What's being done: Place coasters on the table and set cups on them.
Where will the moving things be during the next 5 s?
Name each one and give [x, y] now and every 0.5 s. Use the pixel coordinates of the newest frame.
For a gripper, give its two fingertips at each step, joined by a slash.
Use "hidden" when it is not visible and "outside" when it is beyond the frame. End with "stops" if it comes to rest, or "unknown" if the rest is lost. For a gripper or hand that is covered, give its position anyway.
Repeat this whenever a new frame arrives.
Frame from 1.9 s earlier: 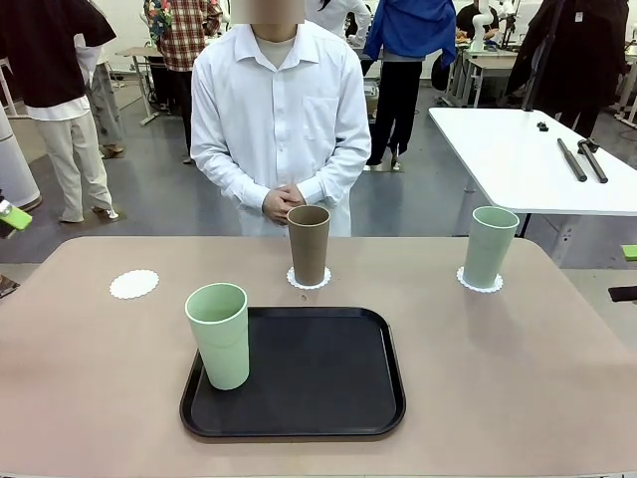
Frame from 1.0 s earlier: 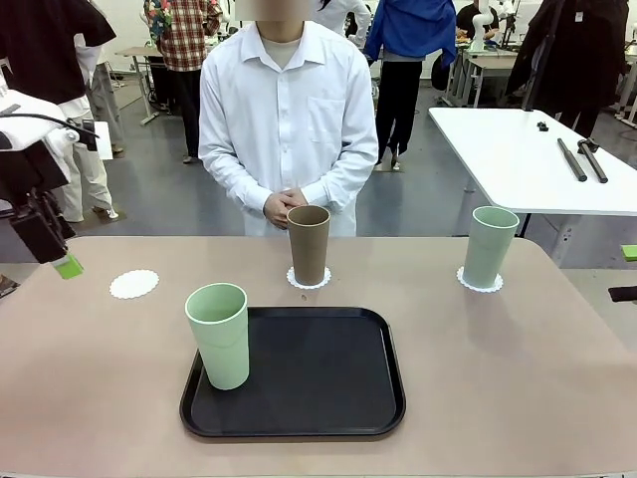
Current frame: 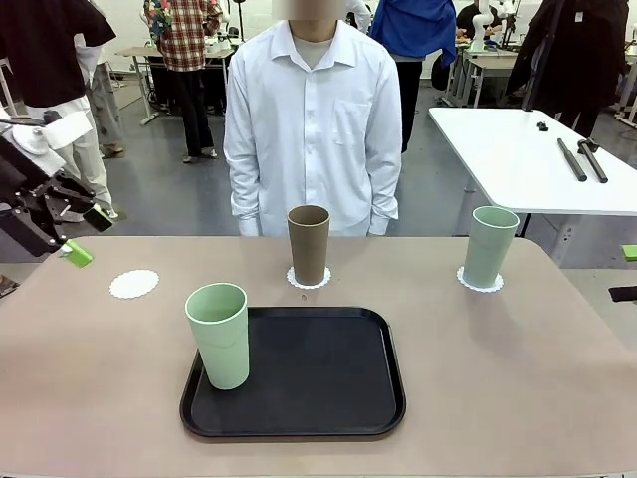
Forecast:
robot's left gripper: [93, 260]/[114, 227] [149, 279]/[173, 247] [152, 303]/[175, 274] [152, 307]/[175, 279] [149, 311]/[178, 281] [154, 327]/[185, 298] [162, 342]/[192, 308] [173, 351]/[202, 317] [191, 356]/[219, 323] [202, 362]/[230, 329] [212, 366]/[241, 333]

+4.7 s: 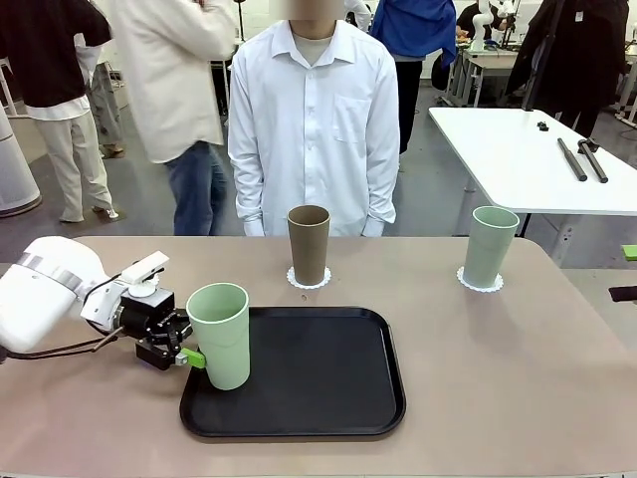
light green cup: [221, 335] [225, 336] [228, 337] [228, 335] [217, 302] [190, 223] [186, 214] [141, 192] [106, 176] [97, 172] [97, 173]
robot's left gripper: [205, 363]/[234, 330] [215, 368]/[245, 335] [222, 372]/[253, 339] [227, 371]/[254, 341] [220, 349]/[246, 320] [193, 256]/[218, 232] [190, 249]/[215, 224] [148, 218]/[164, 198] [117, 196]/[122, 181] [113, 191]/[113, 178] [113, 192]/[113, 179]

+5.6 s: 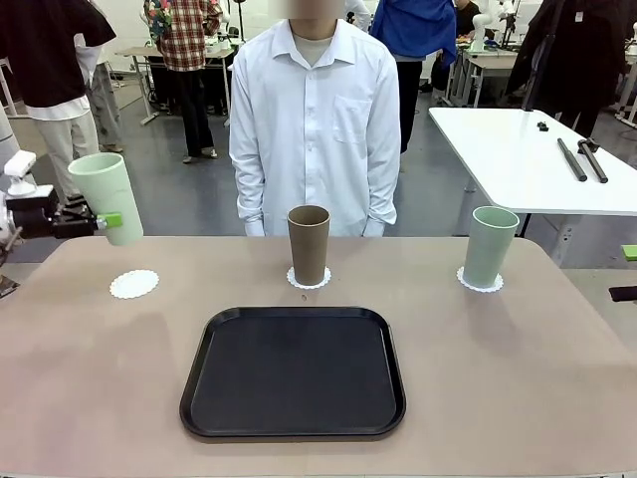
light green cup: [108, 197] [116, 231] [120, 242] [121, 249] stops
robot's left gripper: [123, 222]/[127, 205] [129, 252]/[134, 233] [131, 266]/[137, 247] [131, 269]/[138, 251] [131, 270]/[138, 253] [129, 277]/[138, 256] [127, 276]/[135, 255] [118, 284]/[126, 261] [108, 286]/[114, 263] [50, 257]/[50, 233] [13, 247]/[13, 219]

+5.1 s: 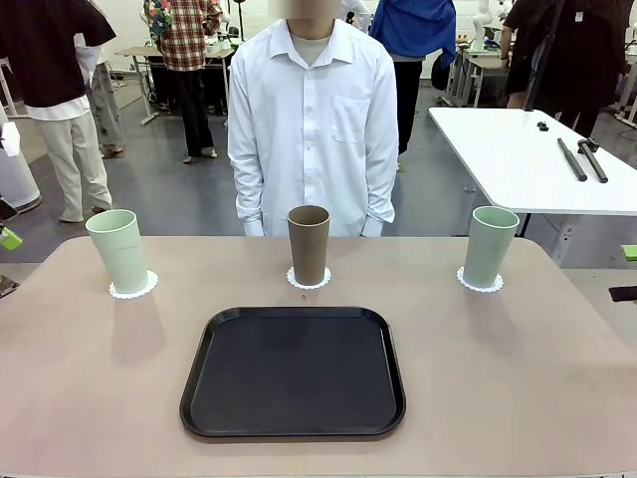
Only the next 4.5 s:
robot's left gripper: [16, 245]/[13, 217] [35, 247]/[30, 219] [29, 247]/[24, 220] [31, 247]/[26, 220] [5, 292]/outside outside outside outside stops

